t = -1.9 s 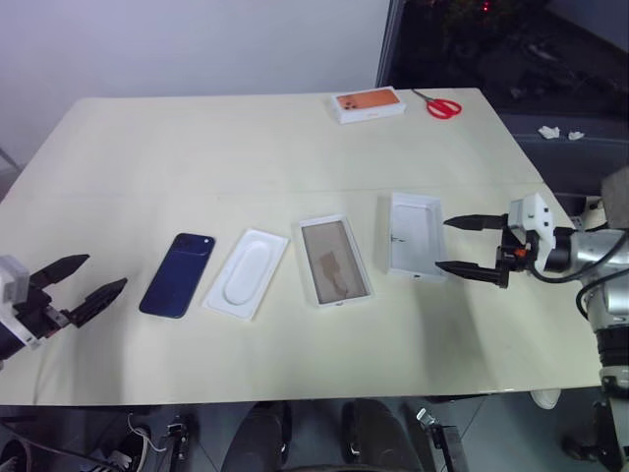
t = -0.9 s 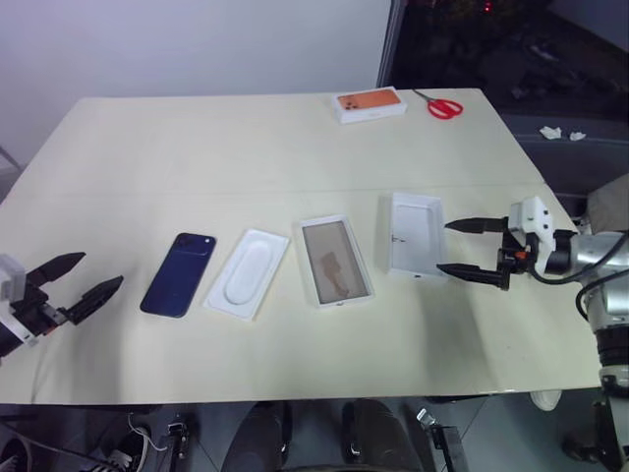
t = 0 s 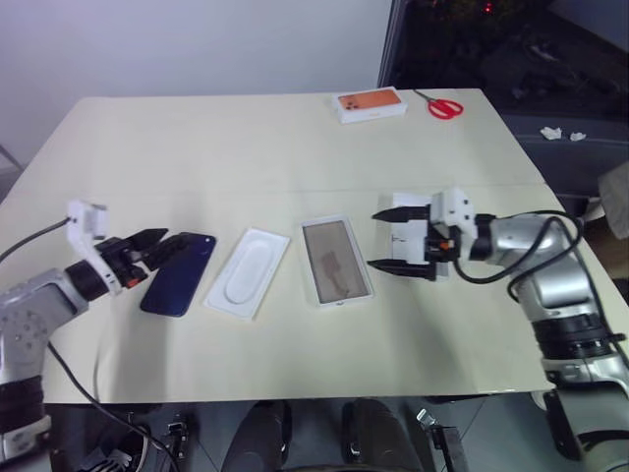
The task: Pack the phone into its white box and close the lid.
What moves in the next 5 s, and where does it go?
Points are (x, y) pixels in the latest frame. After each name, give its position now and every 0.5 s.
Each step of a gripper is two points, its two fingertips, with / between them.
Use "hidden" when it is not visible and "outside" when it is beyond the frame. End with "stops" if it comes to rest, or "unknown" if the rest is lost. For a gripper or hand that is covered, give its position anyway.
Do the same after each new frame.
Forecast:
white moulded insert tray: (247, 273) (248, 273) (250, 275) (252, 276) (259, 278) (258, 270) (246, 242) (244, 235) (251, 231) (291, 233) (303, 238)
white box base with brown interior: (335, 262) (335, 262) (335, 262) (335, 262) (335, 262) (335, 262) (335, 262) (338, 261) (317, 249) stops
left gripper: (168, 229)/(194, 236) (227, 269)/(234, 266) (232, 270)/(240, 264) (237, 270)/(247, 262) (243, 268)/(248, 265) (241, 263)/(245, 260) (227, 238)/(231, 235) (225, 231)/(228, 228) (232, 227)/(235, 224) (272, 226)/(275, 223) (278, 224)/(284, 221)
right gripper: (371, 216)/(367, 263) (340, 219)/(338, 267) (340, 218)/(336, 267) (339, 218)/(335, 267) (339, 216)/(334, 266) (340, 221)/(334, 270) (337, 271)/(340, 320) (328, 297)/(326, 304) (306, 267)/(301, 293) (358, 237)/(352, 269) (351, 228)/(343, 260)

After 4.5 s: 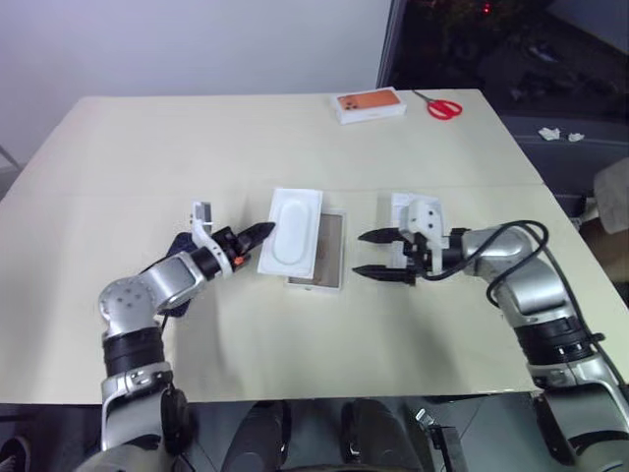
white moulded insert tray: (291, 233) (303, 238) (315, 244) (322, 247) (320, 247) (307, 246) (299, 246) stops
white box base with brown interior: (317, 250) (317, 250) (317, 250) (317, 250) (316, 250) (305, 249) (299, 249) stops
left gripper: (272, 226)/(275, 223) (278, 224)/(284, 221) (284, 222)/(293, 219) (273, 219)/(282, 216) (247, 222)/(260, 224) (246, 220)/(260, 221) (245, 221)/(259, 222) (243, 224)/(257, 226) (240, 227)/(256, 229) (185, 240)/(198, 241) (125, 259)/(131, 257)
right gripper: (358, 237)/(352, 269) (351, 228)/(343, 260) (345, 220)/(334, 251) (331, 230)/(324, 246) (314, 241)/(313, 244) (299, 248)/(298, 252) (292, 246)/(291, 250) (298, 235)/(297, 238) (304, 224)/(303, 227) (283, 234)/(282, 237) (238, 259)/(237, 262)

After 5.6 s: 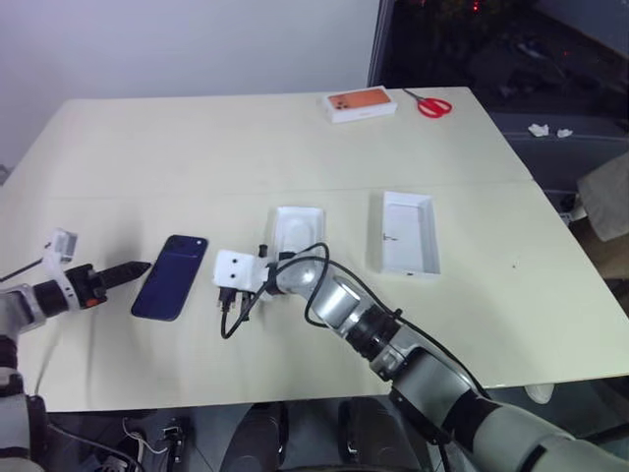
dark blue phone: (170, 277) (191, 282) (200, 284) (206, 284) (212, 284) (217, 285) (218, 283) (219, 280) (220, 285) (219, 289) (217, 291)
left gripper: (146, 265)/(151, 265) (172, 270)/(176, 267) (180, 275)/(184, 272) (186, 277)/(189, 272) (192, 279)/(195, 275) (198, 282)/(200, 277) (199, 278)/(201, 273) (200, 273)/(202, 267) (200, 283)/(202, 278) (199, 288)/(202, 284) (194, 295)/(197, 291)
right gripper: (220, 276)/(219, 280) (213, 277)/(212, 281) (222, 276)/(221, 280) (227, 275)/(226, 279) (232, 274)/(232, 278) (237, 273)/(237, 277) (238, 272)/(238, 276) (241, 271)/(241, 275) (240, 271)/(240, 275) (238, 273)/(238, 277) (243, 269)/(243, 273)

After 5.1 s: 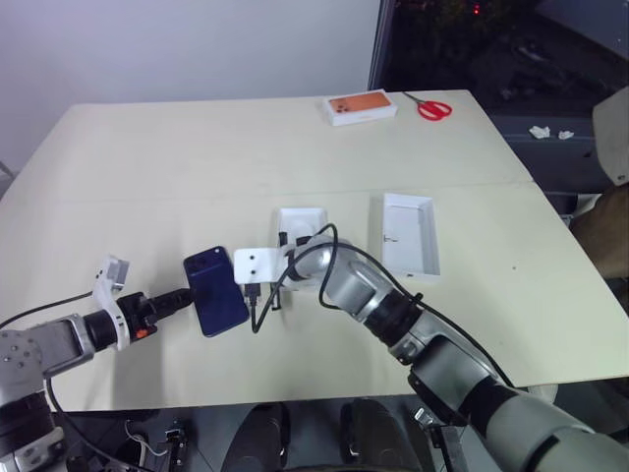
dark blue phone: (216, 291) (221, 285) (213, 287) (214, 288) (217, 284) (212, 283) (205, 281) (201, 281) (200, 276) (184, 240) (224, 243)
white moulded insert tray: (302, 248) (303, 248) (300, 249) (300, 249) (300, 249) (299, 248) (299, 247) (298, 248) (293, 254) (277, 264) (283, 265)
white box base with brown interior: (302, 250) (303, 250) (300, 251) (300, 251) (300, 251) (299, 250) (299, 250) (298, 251) (293, 256) (277, 266) (283, 266)
left gripper: (193, 297)/(196, 293) (207, 288)/(213, 281) (214, 290)/(222, 282) (211, 290)/(219, 283) (212, 291)/(216, 286) (207, 289)/(211, 285) (199, 287)/(203, 283) (195, 286)/(199, 282) (194, 281)/(198, 277) (177, 246)/(181, 242) (217, 250)/(221, 246)
right gripper: (245, 267)/(245, 271) (242, 272)/(242, 276) (235, 276)/(235, 280) (236, 276)/(236, 280) (239, 274)/(239, 278) (257, 274)/(256, 290) (278, 274)/(276, 305) (295, 275)/(292, 313) (291, 284)/(289, 300) (273, 285)/(269, 305) (287, 226)/(275, 261)

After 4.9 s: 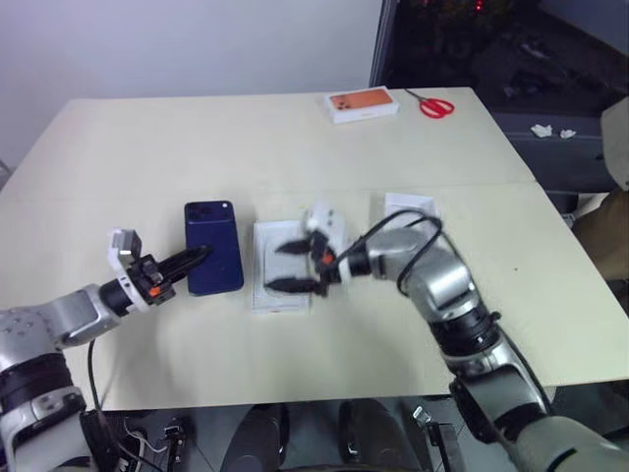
dark blue phone: (213, 248) (250, 249) (283, 257) (285, 261) (282, 264) (282, 264) (311, 255) (345, 252) (361, 256) (354, 255) (349, 254)
white box base with brown interior: (281, 266) (283, 266) (283, 266) (283, 266) (283, 266) (283, 266) (312, 257) (346, 254) (362, 258) (355, 257) (350, 256)
white box lid with blue phone picture: (413, 236) (416, 237) (416, 237) (416, 237) (416, 237) (416, 237) (430, 242) (441, 245) (446, 245) (433, 239) (434, 236)
left gripper: (207, 253)/(211, 249) (241, 250)/(245, 246) (271, 251)/(275, 247) (268, 254)/(275, 248) (247, 251)/(255, 251) (241, 270)/(244, 268) (283, 264)/(285, 261) (318, 256)/(320, 253) (333, 260)/(335, 257) (319, 271)/(321, 269) (255, 241)/(268, 249)
right gripper: (275, 250)/(263, 285) (316, 224)/(303, 257) (352, 220)/(339, 252) (346, 224)/(334, 256) (342, 225)/(330, 257) (318, 258)/(317, 261) (337, 256)/(336, 259) (371, 254)/(370, 257) (386, 258)/(386, 261) (390, 259)/(389, 263) (417, 236)/(393, 249)

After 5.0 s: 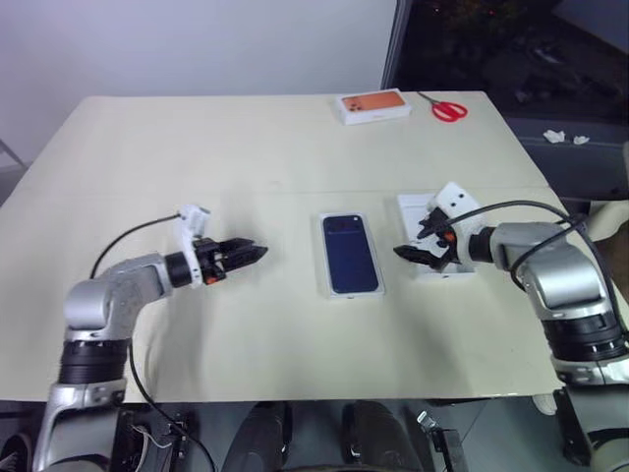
white box lid with blue phone picture: (434, 236) (433, 236) (431, 235) (383, 204) (305, 187) (276, 222) (289, 250) (310, 253) (335, 257) stops
left gripper: (255, 241)/(268, 249) (233, 245)/(250, 274) (227, 246)/(242, 279) (227, 237)/(243, 267) (225, 230)/(240, 252) (241, 236)/(250, 246) (273, 253)/(275, 252) (297, 256)/(299, 254) (317, 248)/(320, 247) (286, 272)/(289, 271) (311, 269)/(313, 268)
right gripper: (417, 236)/(393, 249) (396, 233)/(385, 258) (392, 227)/(394, 251) (375, 224)/(373, 229) (311, 205)/(306, 201) (280, 232)/(276, 229) (289, 255)/(284, 249) (325, 244)/(313, 239) (374, 209)/(359, 235) (370, 230)/(369, 233) (367, 242)/(366, 245)

